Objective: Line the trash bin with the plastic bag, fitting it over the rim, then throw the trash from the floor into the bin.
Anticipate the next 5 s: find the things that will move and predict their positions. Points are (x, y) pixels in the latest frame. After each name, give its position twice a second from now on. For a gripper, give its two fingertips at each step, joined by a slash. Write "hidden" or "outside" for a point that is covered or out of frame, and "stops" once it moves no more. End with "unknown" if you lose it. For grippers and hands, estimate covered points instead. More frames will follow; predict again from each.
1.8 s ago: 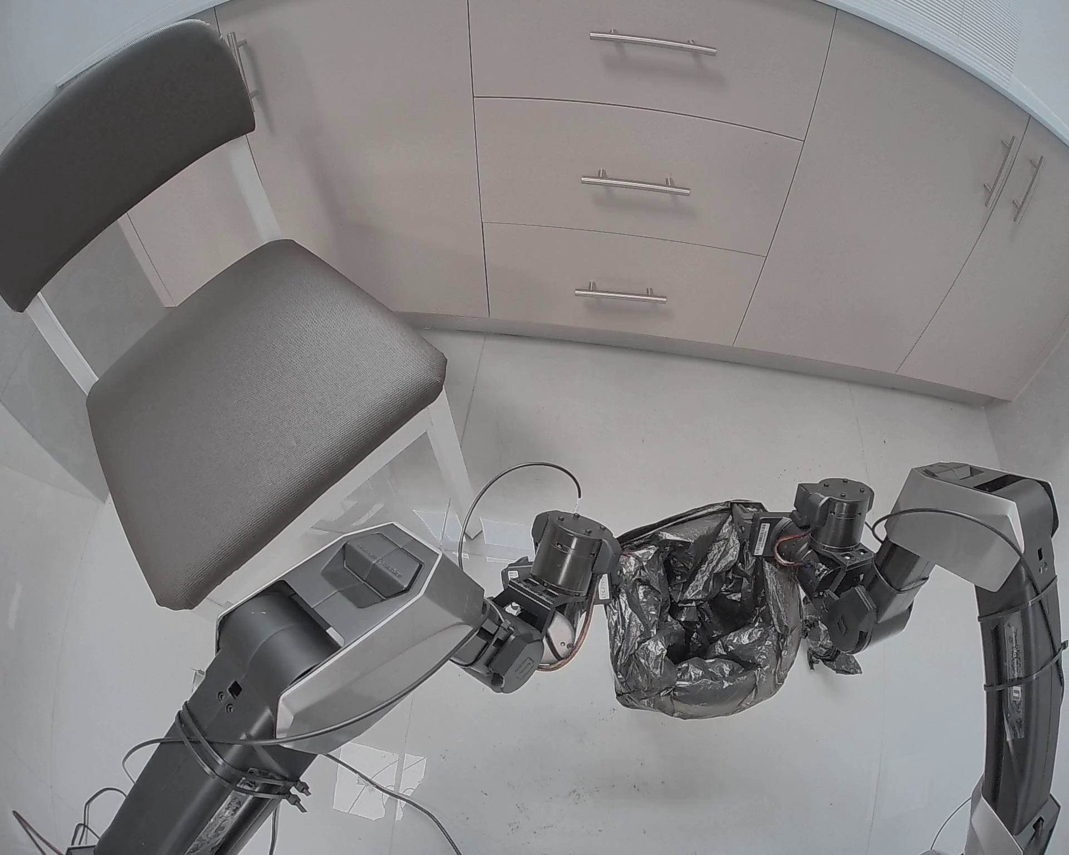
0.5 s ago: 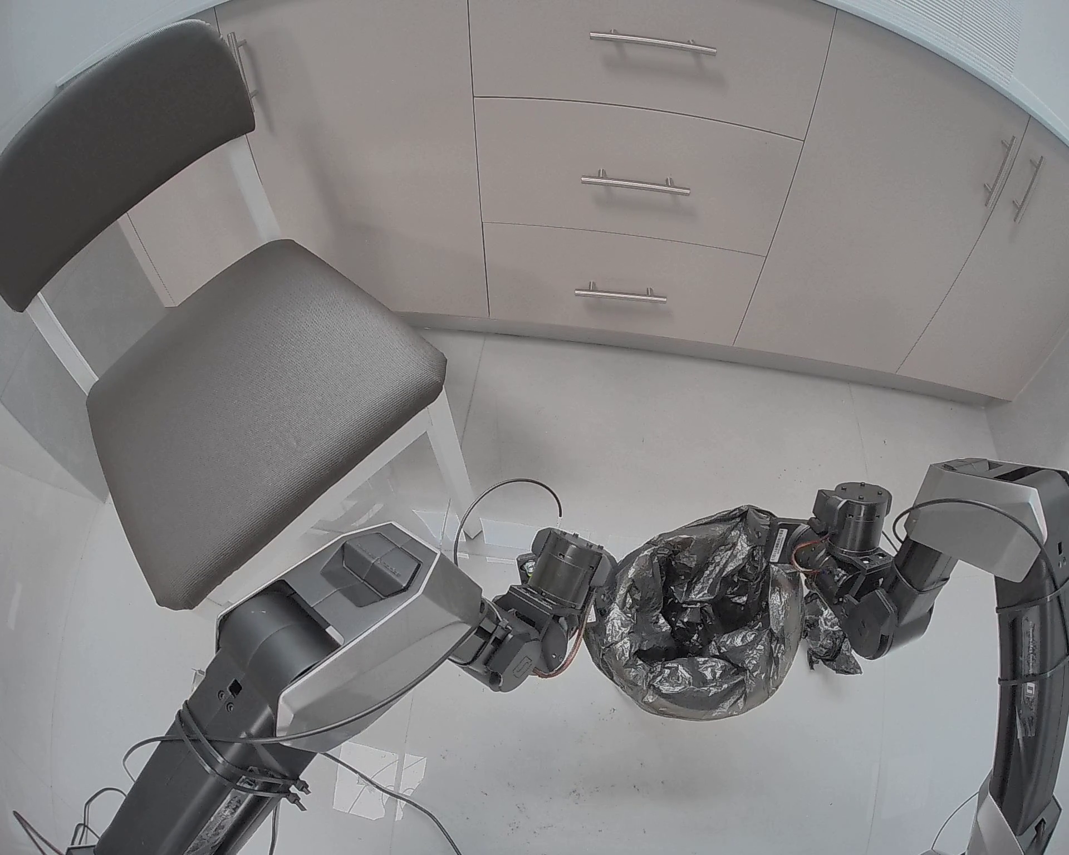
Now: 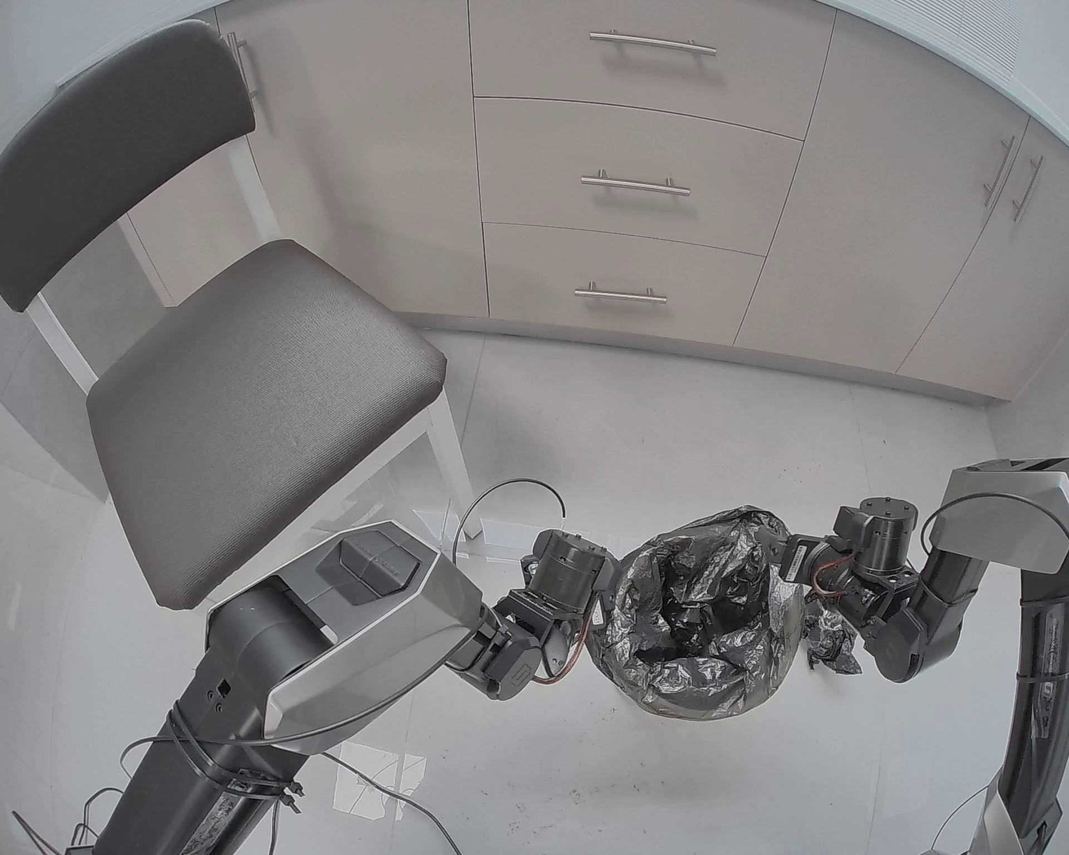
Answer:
robot's left gripper: (522, 605)/(599, 591) (522, 605)/(599, 592) (522, 604)/(598, 591) (522, 605)/(599, 592) (522, 604)/(598, 591) (524, 602)/(600, 589) (528, 596)/(605, 584) (565, 603)/(646, 593) (562, 619)/(642, 621) (552, 625)/(631, 626) (547, 614)/(627, 612)
robot's right gripper: (764, 527)/(825, 536) (777, 528)/(835, 541) (785, 544)/(841, 559) (798, 551)/(852, 566) (791, 543)/(850, 557) (760, 597)/(818, 608) (762, 634)/(818, 648) (769, 631)/(824, 648) stops

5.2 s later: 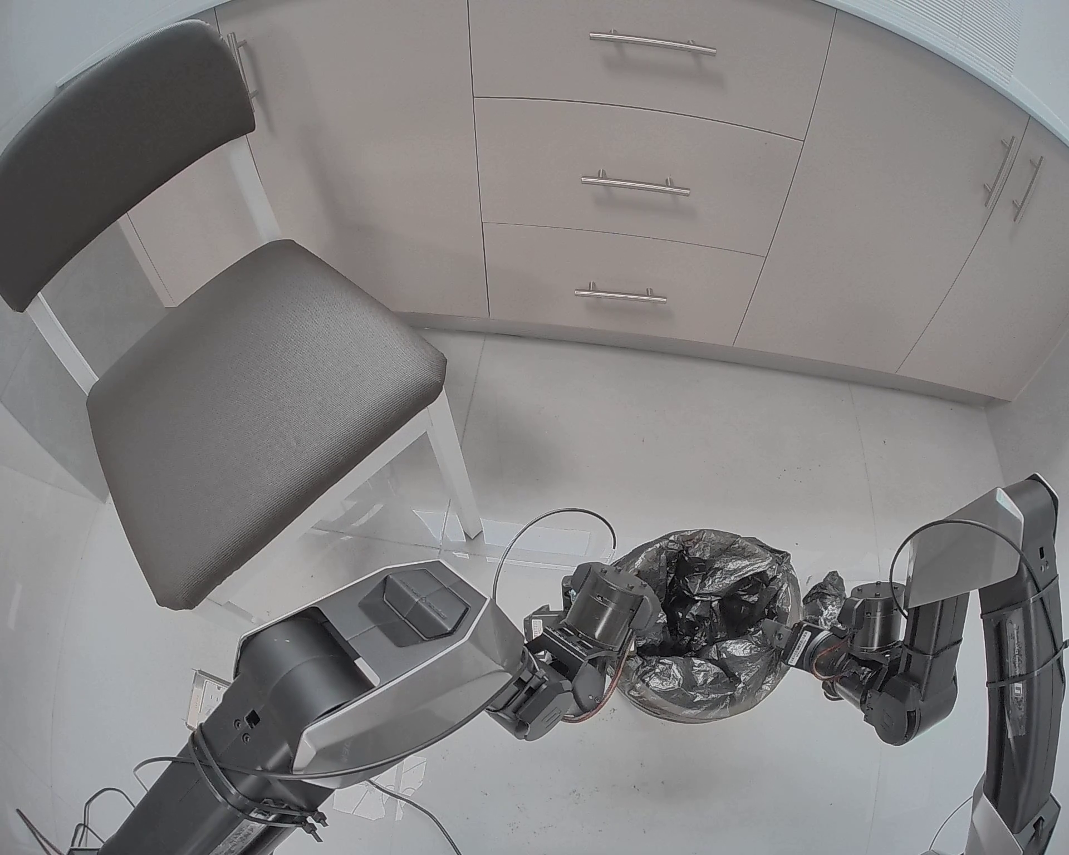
robot's left gripper: (550, 613)/(629, 609) (553, 612)/(632, 608) (553, 611)/(632, 606) (552, 612)/(631, 607) (553, 612)/(632, 607) (553, 612)/(633, 606) (498, 556)/(599, 550) (228, 494)/(336, 487) (22, 592)/(93, 579) (3, 692)/(62, 688) (13, 724)/(69, 720)
robot's right gripper: (769, 624)/(824, 641) (744, 577)/(807, 582) (710, 537)/(774, 535) (712, 546)/(776, 545) (722, 560)/(788, 557) (768, 567)/(833, 569) (814, 538)/(876, 545) (834, 483)/(890, 496) (830, 497)/(881, 513) (823, 531)/(872, 545) (816, 555)/(866, 564)

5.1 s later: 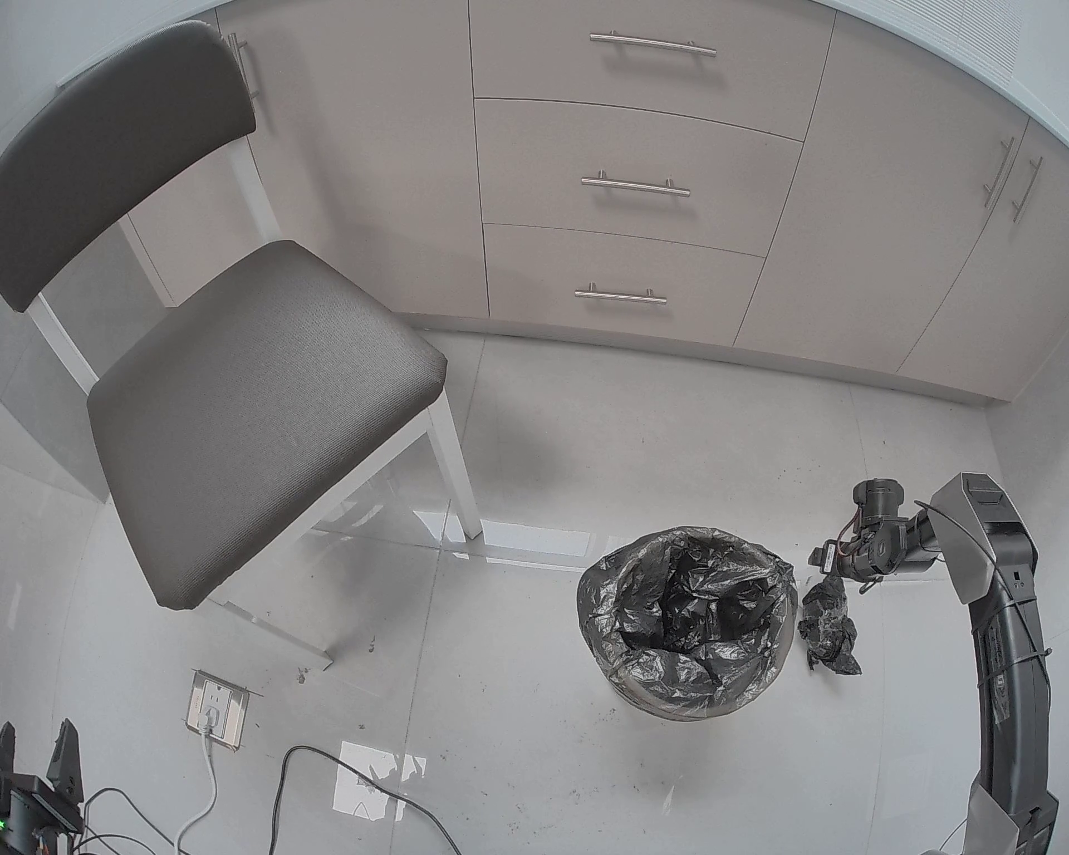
crumpled black bag with white paper: (828, 625) (828, 625) (831, 626) (848, 581) (871, 505) (907, 437) (930, 390) (914, 390) (867, 430) (803, 479) (752, 508)
robot's right gripper: (816, 559)/(865, 568) (812, 575)/(861, 579) (807, 624)/(857, 622) (830, 628)/(837, 628) (845, 554)/(849, 555) (900, 443)/(904, 444) (927, 403)/(931, 404) (907, 389)/(912, 390) (850, 454)/(856, 454) (767, 515)/(773, 514) (715, 533)/(721, 532)

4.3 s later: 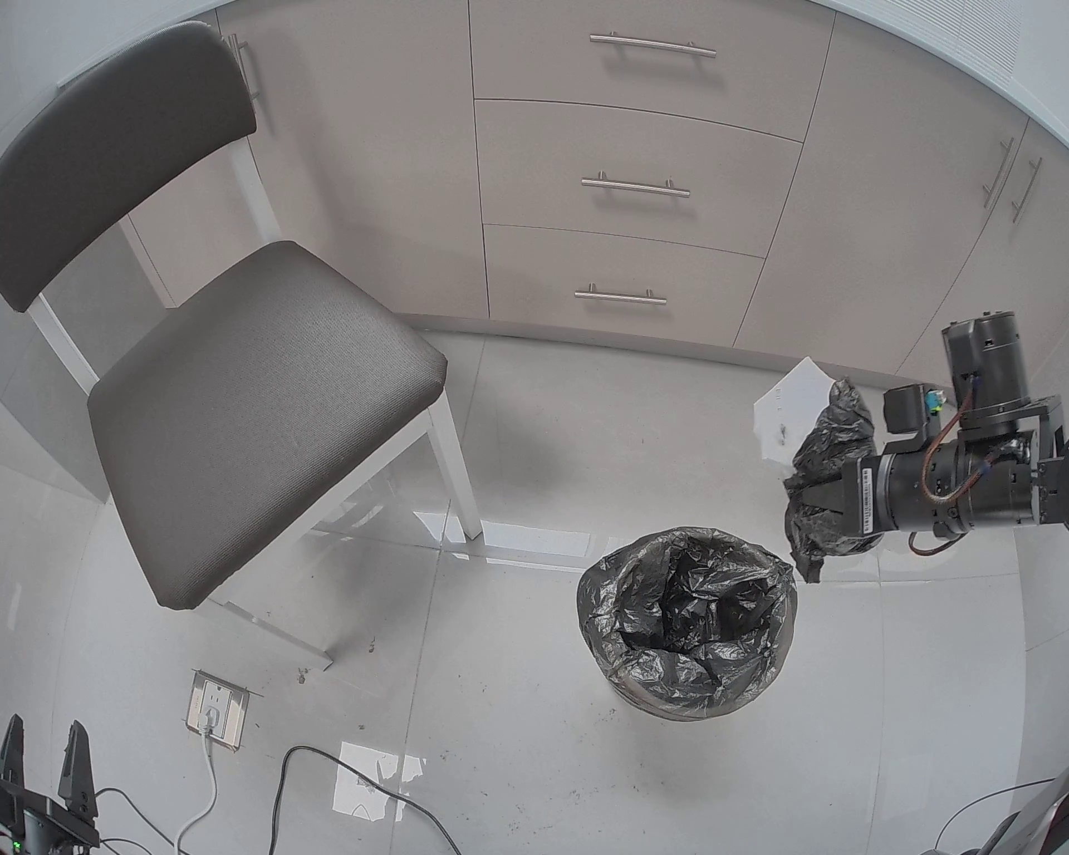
crumpled black bag with white paper: (823, 468) (773, 497) (722, 526) (699, 548) (698, 580) (696, 607) stops
robot's right gripper: (806, 493)/(812, 492) (729, 528)/(736, 527) (704, 546)/(710, 545) (695, 566)/(701, 565) (674, 584)/(721, 572) (662, 590)/(738, 570) (684, 576)/(718, 567) (693, 542)/(697, 542) (675, 499)/(678, 498) (651, 469)/(654, 469) (651, 486)/(654, 486)

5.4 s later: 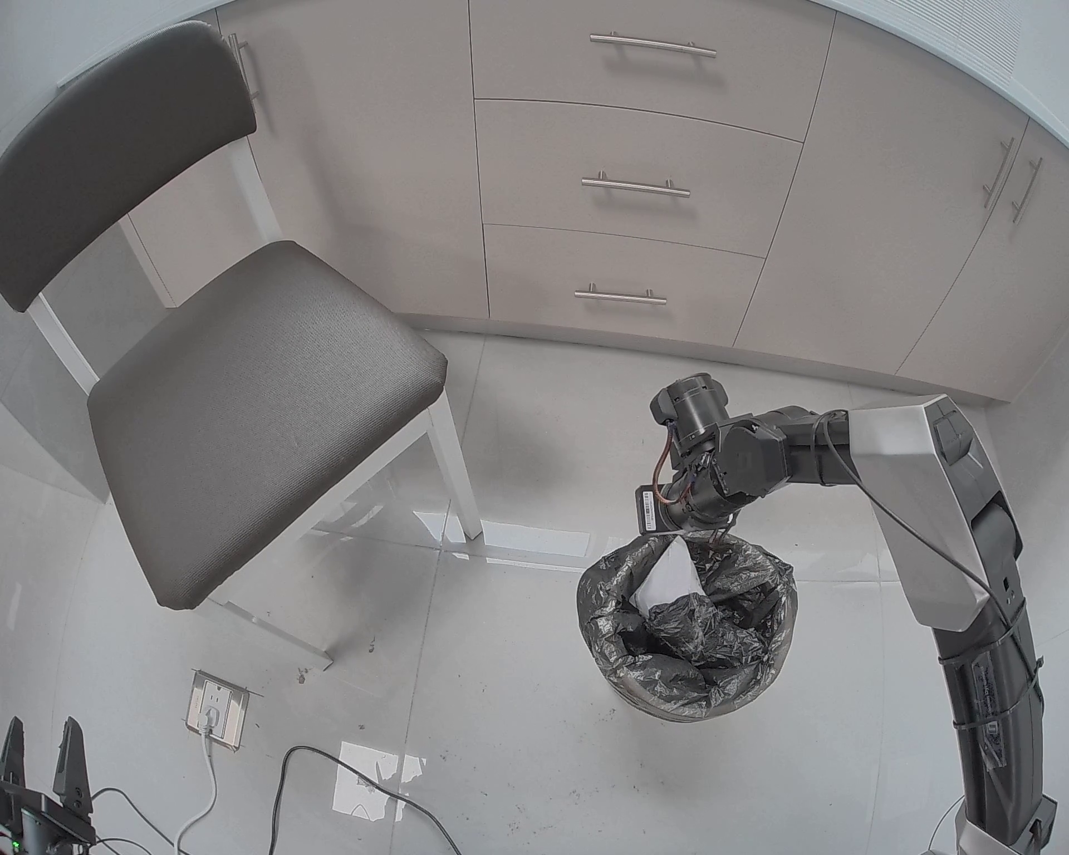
crumpled black bag with white paper: (695, 610) (700, 626) (703, 630) (703, 630) (703, 630) (702, 634) (700, 639) stops
robot's right gripper: (661, 521)/(664, 520) (662, 546)/(665, 546) (677, 540)/(680, 540) (670, 511)/(673, 511) (672, 562)/(675, 562) (677, 584)/(680, 584) (678, 588)/(681, 588) (674, 593)/(676, 593) (684, 611)/(687, 611) (678, 593)/(680, 593) (678, 600)/(681, 600)

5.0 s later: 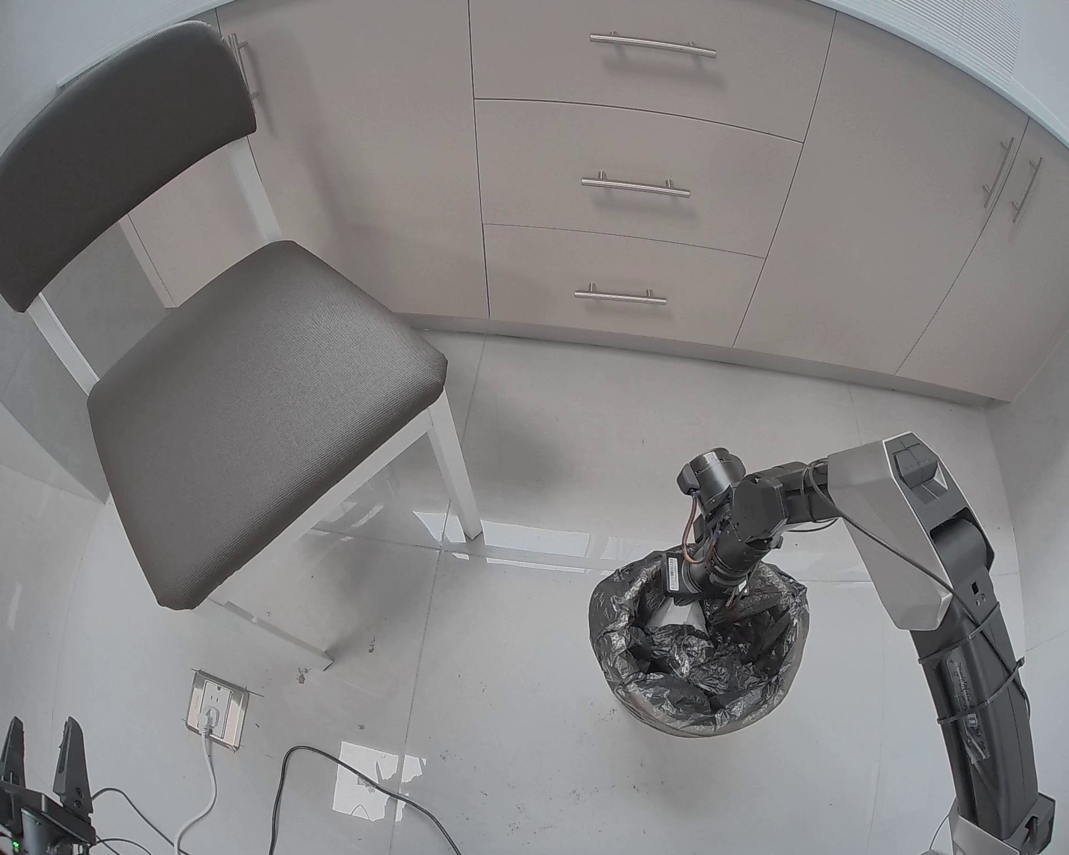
black plastic bin liner: (700, 640) (700, 648) (700, 656) (693, 674) (689, 678) (692, 685) (694, 695) (695, 696) (692, 683) (683, 670) (676, 652)
round trash bin: (698, 645) (698, 652) (698, 660) (692, 677) (688, 682) (690, 688) (693, 696) (693, 698) (690, 686) (683, 674) (676, 658)
crumpled black bag with white paper: (695, 645) (692, 655) (688, 665) (681, 680) (675, 683) (678, 690) (682, 700) (683, 699) (675, 685) (665, 672) (653, 652)
robot's right gripper: (678, 600)/(681, 600) (687, 649)/(690, 649) (685, 654)/(688, 654) (673, 671)/(676, 671) (677, 673)/(680, 673) (680, 675)/(684, 675) (682, 683)/(685, 683) (671, 673)/(674, 673) (662, 638)/(665, 637) (656, 617)/(659, 616) (655, 593)/(658, 593)

